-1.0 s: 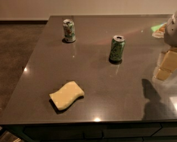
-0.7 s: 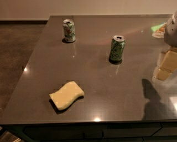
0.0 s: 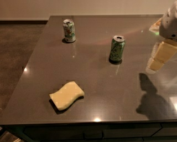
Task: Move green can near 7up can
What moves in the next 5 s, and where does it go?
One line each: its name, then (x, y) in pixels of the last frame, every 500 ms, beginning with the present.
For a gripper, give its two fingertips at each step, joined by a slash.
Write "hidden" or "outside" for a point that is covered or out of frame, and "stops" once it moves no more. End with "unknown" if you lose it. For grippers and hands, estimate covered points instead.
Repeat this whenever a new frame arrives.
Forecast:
green LaCroix can: (117, 49) (117, 49) (117, 49) (117, 49) (117, 49) (117, 49) (117, 48) (115, 44) (108, 37) (94, 31) (82, 30)
robot gripper: (150, 72)/(154, 53) (138, 63)/(142, 47) (127, 57)/(131, 43) (121, 57)/(125, 43) (117, 57)/(122, 43) (115, 56)/(119, 44) (115, 52)/(118, 43) (113, 46)/(116, 40) (106, 38)/(110, 32) (92, 32)/(95, 27) (79, 31)/(84, 26)

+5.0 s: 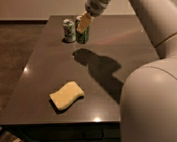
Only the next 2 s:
green LaCroix can: (82, 30) (77, 32) (75, 33) (74, 34) (74, 34)
robot gripper: (79, 31)/(84, 26) (74, 33)/(79, 28) (71, 34)/(77, 30) (71, 35)/(77, 31) (70, 36)/(76, 32)

